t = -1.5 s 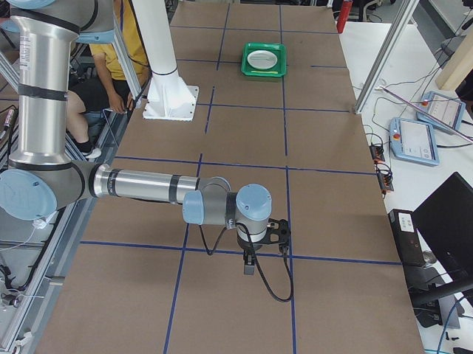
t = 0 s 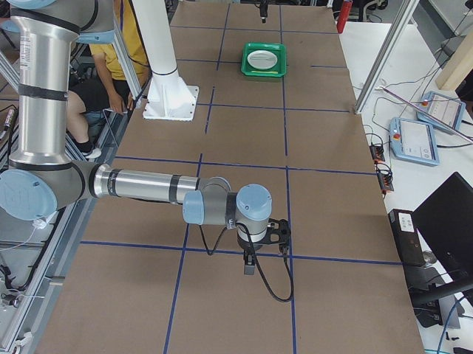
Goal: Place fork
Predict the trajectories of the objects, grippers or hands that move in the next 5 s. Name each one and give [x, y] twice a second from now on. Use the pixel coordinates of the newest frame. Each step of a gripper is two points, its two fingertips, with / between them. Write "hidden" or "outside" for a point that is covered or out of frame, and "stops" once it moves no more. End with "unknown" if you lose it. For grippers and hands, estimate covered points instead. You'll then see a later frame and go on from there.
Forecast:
pale green plastic fork: [262, 59] [262, 59] [262, 59] [262, 59] [262, 59] [263, 58] [267, 51] [271, 44] [269, 46] [267, 48] [266, 49]
right gripper: [264, 23]/[264, 21] [263, 41]/[263, 39] [262, 56]/[262, 53] [260, 60]/[260, 58] [260, 59]/[260, 58] [260, 59]/[260, 57] [264, 52]/[264, 50] [267, 45]/[267, 44] [266, 47]/[266, 45] [264, 48]/[264, 47] [262, 48]/[262, 47]

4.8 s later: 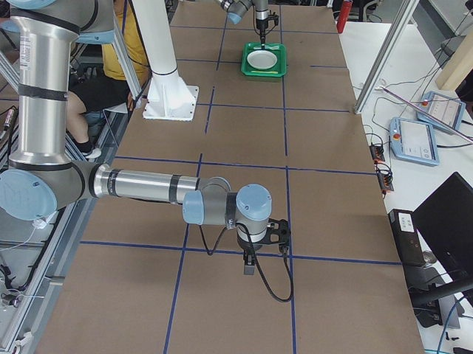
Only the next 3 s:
right gripper: [263, 49]/[263, 48] [261, 47]/[261, 45] [259, 40]/[259, 38] [259, 20]/[259, 18] outside outside outside

